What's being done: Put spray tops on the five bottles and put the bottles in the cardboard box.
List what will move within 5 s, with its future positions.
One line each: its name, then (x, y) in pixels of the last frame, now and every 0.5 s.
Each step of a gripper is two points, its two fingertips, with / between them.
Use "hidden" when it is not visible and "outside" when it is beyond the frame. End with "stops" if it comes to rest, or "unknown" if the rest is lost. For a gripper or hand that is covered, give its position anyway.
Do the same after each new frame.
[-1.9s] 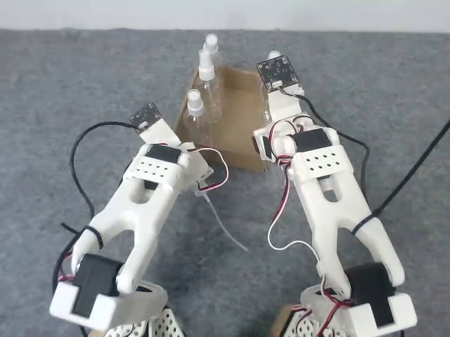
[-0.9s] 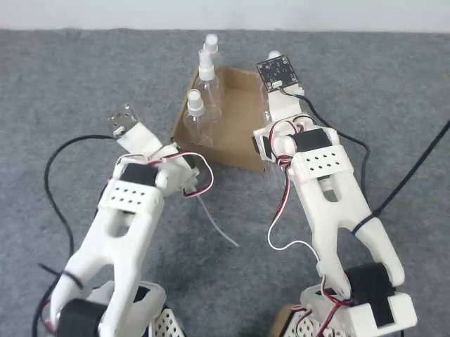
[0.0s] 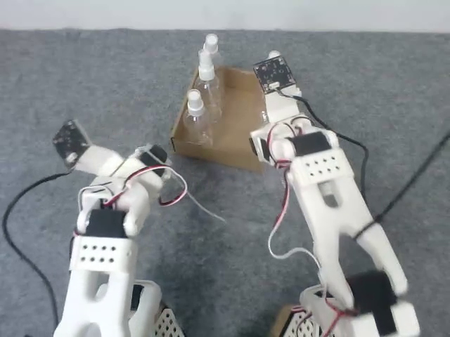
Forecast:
white spray top with tube: (173, 180) (162, 176) (149, 172) (142, 169) (135, 165) (129, 162) (129, 157) (131, 155) (134, 154) (139, 154) (145, 154)
clear plastic bottle: (273, 147) (273, 144) (265, 145) (257, 155) (248, 164) (240, 173) (231, 183) (224, 190) stops
left gripper: (154, 167)/(162, 159) (141, 166)/(149, 156) (127, 165)/(134, 154) (120, 163)/(126, 152) (113, 161)/(118, 150) (108, 159)/(112, 147) (108, 154)/(112, 143) (110, 152)/(115, 140) (113, 150)/(119, 138) (119, 149)/(125, 138) (126, 148)/(133, 138)
right gripper: (256, 140)/(284, 136) (252, 136)/(283, 128) (244, 142)/(275, 131) (235, 153)/(264, 138) (227, 164)/(254, 146) (219, 176)/(243, 154) (214, 188)/(233, 164) (210, 198)/(225, 173) (209, 198)/(225, 173) (208, 197)/(225, 172) (206, 196)/(223, 171)

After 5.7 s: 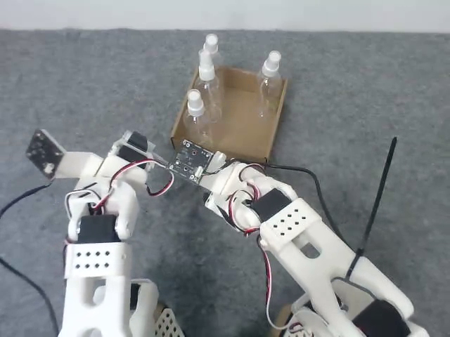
white spray top with tube: (153, 155) (162, 156) (172, 157) (183, 158) (183, 158) (187, 152) (183, 140) (183, 131) (185, 127) (185, 124) (185, 119)
clear plastic bottle: (219, 185) (219, 185) (219, 185) (219, 185) (219, 185) (221, 183) (224, 179) (228, 173) (229, 171) (230, 169) (231, 166)
left gripper: (136, 148)/(143, 138) (147, 149)/(156, 140) (159, 150)/(168, 142) (172, 152)/(181, 143) (172, 152)/(181, 143) (172, 154)/(189, 144) (172, 161)/(205, 148) (172, 163)/(209, 147) (170, 160)/(208, 148) (156, 156)/(191, 143) (135, 153)/(165, 133)
right gripper: (204, 194)/(221, 168) (204, 194)/(221, 168) (204, 194)/(221, 168) (204, 194)/(221, 168) (204, 194)/(221, 168) (205, 190)/(224, 166) (206, 184)/(228, 160) (208, 178)/(232, 154) (208, 174)/(234, 151) (206, 171)/(234, 148) (206, 166)/(233, 144)

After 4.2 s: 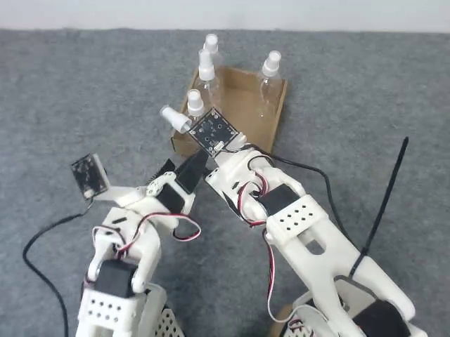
white spray top with tube: (185, 126) (185, 122) (184, 117) (184, 112) (176, 120) (166, 139) (183, 157) (186, 154) (189, 151) (191, 151) (193, 155)
clear plastic bottle: (229, 171) (230, 168) (231, 165) (232, 161) (228, 171) (214, 179) (204, 181) (207, 179) stops
left gripper: (169, 159)/(207, 149) (148, 155)/(181, 139) (127, 151)/(155, 129) (105, 147)/(129, 119) (106, 147)/(130, 119) (110, 145)/(134, 118) (122, 143)/(149, 120) (126, 144)/(153, 121) (129, 145)/(157, 122) (134, 145)/(163, 124) (142, 144)/(174, 126)
right gripper: (207, 173)/(234, 151) (206, 169)/(234, 146) (206, 165)/(233, 142) (205, 160)/(233, 138) (199, 169)/(226, 141) (186, 179)/(211, 150) (181, 182)/(205, 153) (183, 179)/(207, 150) stops

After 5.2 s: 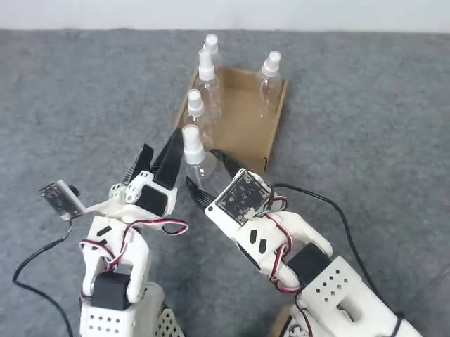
white spray top with tube: (195, 156) (205, 166) (202, 162) (202, 161) (224, 143) (234, 128) (228, 124) (261, 99) (264, 93) (259, 98) (255, 103)
clear plastic bottle: (210, 178) (212, 180) (212, 179) (213, 178) (232, 162) (239, 149) (234, 145) (257, 122) (260, 115) (255, 120) (253, 123)
left gripper: (146, 144)/(179, 128) (159, 148)/(195, 136) (141, 148)/(176, 131) (134, 149)/(167, 129) stops
right gripper: (186, 177)/(210, 150) (188, 180)/(214, 152) (187, 177)/(212, 150) (188, 177)/(214, 150) (208, 158)/(236, 134) (215, 142)/(246, 120) (214, 143)/(242, 122) (238, 113)/(272, 102) (240, 105)/(274, 96) (237, 110)/(269, 99) (236, 112)/(266, 102)

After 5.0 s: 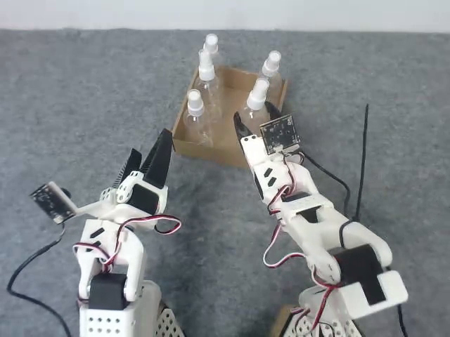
white spray top with tube: (255, 103) (251, 100) (250, 97) (253, 96) (254, 96) (259, 95) (264, 94) stops
clear plastic bottle: (253, 123) (249, 120) (249, 117) (250, 116) (251, 116) (256, 116) (261, 115) stops
right gripper: (236, 112)/(266, 102) (233, 112)/(260, 101) (233, 109)/(260, 99) (235, 108)/(263, 98) (236, 108)/(264, 98) (240, 110)/(269, 99) (244, 111)/(275, 101) (247, 113)/(284, 101) (250, 115)/(291, 103) (252, 118)/(293, 105) (255, 121)/(294, 108)

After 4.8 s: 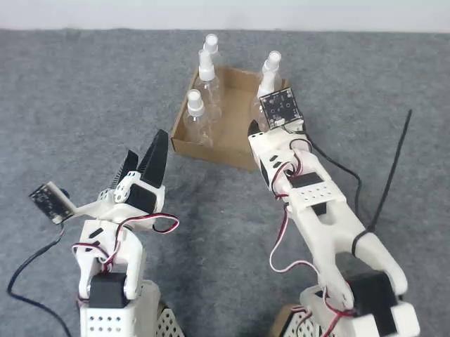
left gripper: (129, 150)/(162, 129) (129, 150)/(162, 129) (129, 150)/(162, 130) (129, 150)/(162, 130) (129, 150)/(162, 130) (129, 150)/(162, 130) (130, 149)/(157, 134) (131, 148)/(136, 146) (132, 146)/(136, 145) (134, 150)/(138, 149) (136, 154)/(140, 153)
right gripper: (254, 120)/(294, 107) (256, 122)/(294, 110) (259, 123)/(294, 113) (263, 124)/(294, 115) (269, 124)/(294, 117) (276, 124)/(295, 118) (291, 124)/(303, 120) (314, 145)/(325, 144) (318, 164)/(329, 164) (312, 179)/(323, 179) (306, 193)/(317, 193)

